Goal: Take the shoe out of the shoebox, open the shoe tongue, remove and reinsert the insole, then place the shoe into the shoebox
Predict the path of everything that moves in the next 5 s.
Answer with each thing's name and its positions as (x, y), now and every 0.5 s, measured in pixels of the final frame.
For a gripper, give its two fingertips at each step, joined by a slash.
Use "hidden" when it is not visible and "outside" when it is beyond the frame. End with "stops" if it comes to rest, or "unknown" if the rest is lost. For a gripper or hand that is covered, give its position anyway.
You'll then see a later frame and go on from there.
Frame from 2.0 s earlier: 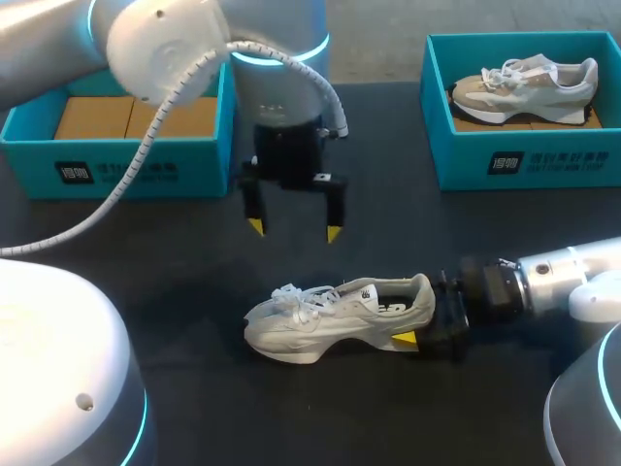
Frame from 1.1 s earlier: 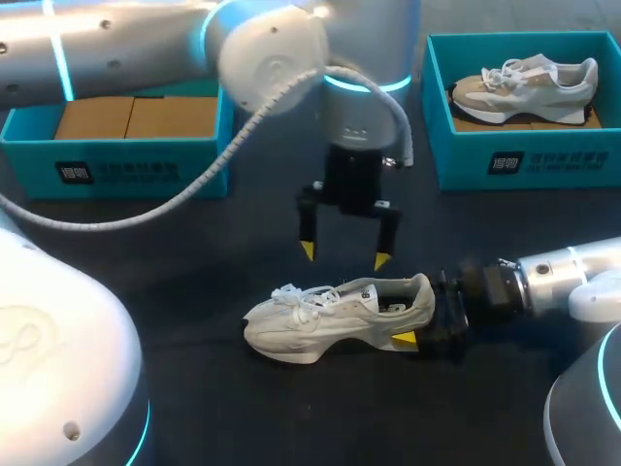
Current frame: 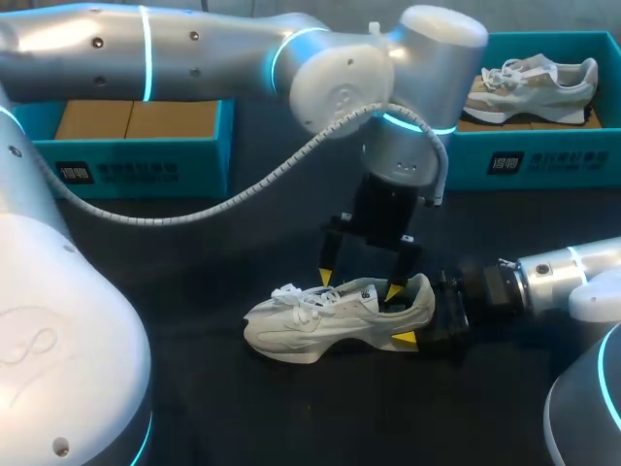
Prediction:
robot's left gripper: (329, 283)/(383, 294) (324, 288)/(374, 301) (313, 287)/(360, 299) (314, 282)/(342, 288) (330, 289)/(333, 289) (313, 282)/(316, 282) (285, 287)/(287, 287) (262, 297)/(267, 297) (247, 304)/(265, 304) (249, 267)/(274, 268) (278, 249)/(280, 250)

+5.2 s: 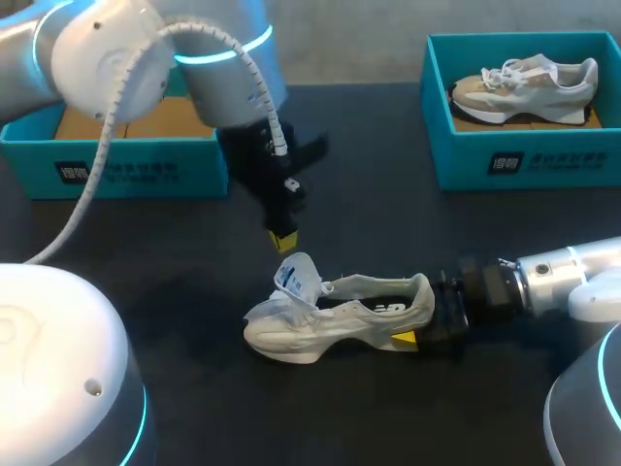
robot's left gripper: (287, 246)/(288, 246) (293, 242)/(293, 243) (323, 258)/(323, 259) (332, 255)/(332, 256) (364, 277)/(364, 278) (367, 301)/(367, 302) (354, 318)/(354, 319) (352, 330)/(352, 333) (354, 318)/(355, 337) (354, 307)/(356, 326) (357, 308)/(358, 315)

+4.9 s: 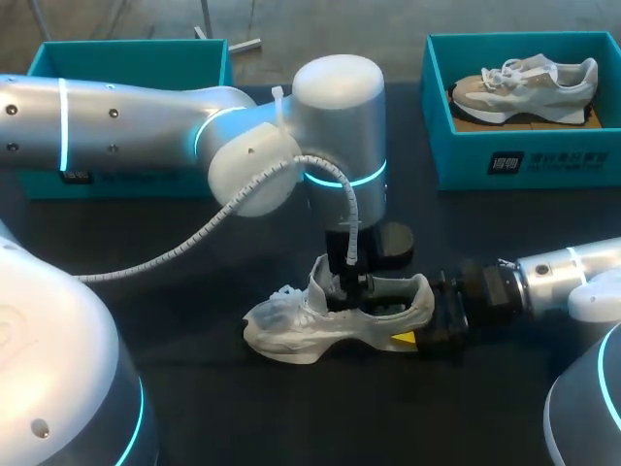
blue and black insole: (342, 319) (342, 319) (342, 319) (342, 319) (342, 319) (342, 318) (342, 315) (342, 310) stops
robot's left gripper: (355, 307)/(356, 316) (359, 303)/(359, 310) (356, 312)/(356, 318) (354, 320)/(354, 331) (353, 315)/(354, 330) (352, 305)/(352, 316) (358, 303)/(359, 307) (352, 293)/(352, 296) (350, 290)/(349, 294) (367, 267)/(365, 292) (370, 275)/(370, 299)

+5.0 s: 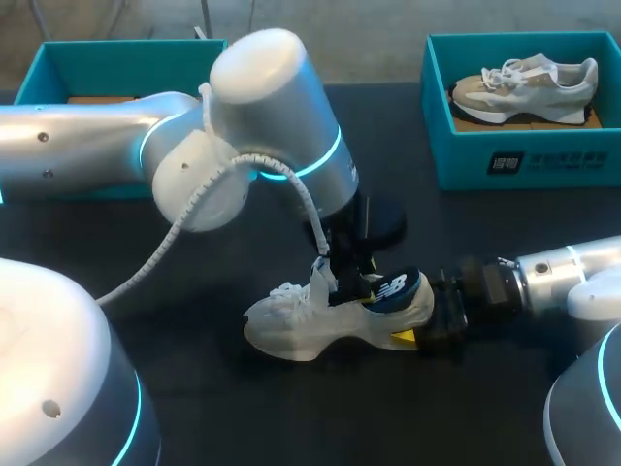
robot's left gripper: (370, 275)/(370, 299) (375, 281)/(378, 304) (379, 281)/(382, 303) (385, 282)/(388, 299) (388, 289)/(393, 311) (397, 295)/(405, 316) (398, 289)/(406, 308) (394, 288)/(403, 306) (391, 289)/(400, 305) (396, 289)/(405, 304) (398, 289)/(406, 302)

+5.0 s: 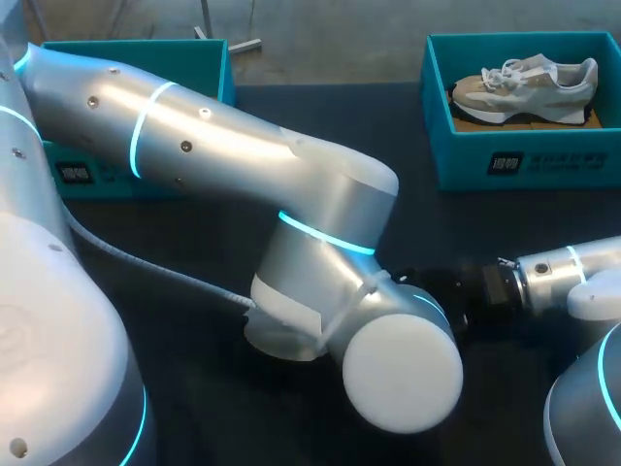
robot's left gripper: (398, 289)/(406, 302) (398, 291)/(405, 301) (397, 292)/(400, 297) (396, 291)/(398, 294) (410, 283)/(412, 285) (415, 273)/(421, 282) (407, 276)/(417, 290) (396, 278)/(406, 294) (393, 284)/(403, 300) (396, 284)/(404, 299) (396, 280)/(403, 293)

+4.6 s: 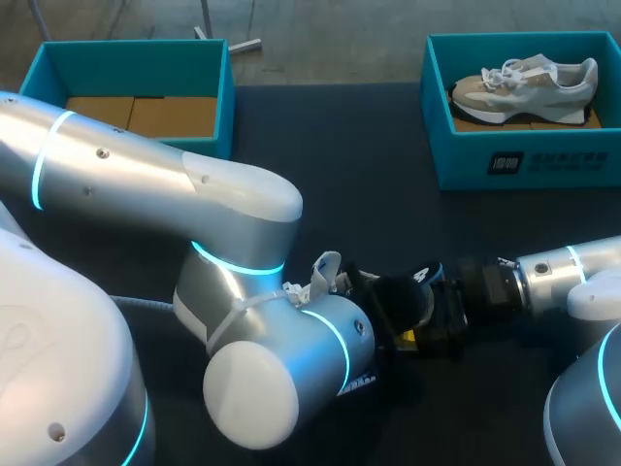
blue and black insole: (363, 299) (363, 299) (363, 298) (365, 296) (375, 292) (386, 283) (394, 269) (400, 243) (406, 209) (400, 195) (418, 168)
robot's left gripper: (396, 284)/(403, 298) (397, 280)/(404, 293) (399, 278)/(404, 288) (404, 279)/(406, 282) (411, 270)/(413, 273) (423, 256)/(424, 259) (437, 236)/(439, 239) (448, 214)/(449, 216) (458, 174)/(459, 176) (443, 169)/(443, 171) (458, 129)/(459, 131)

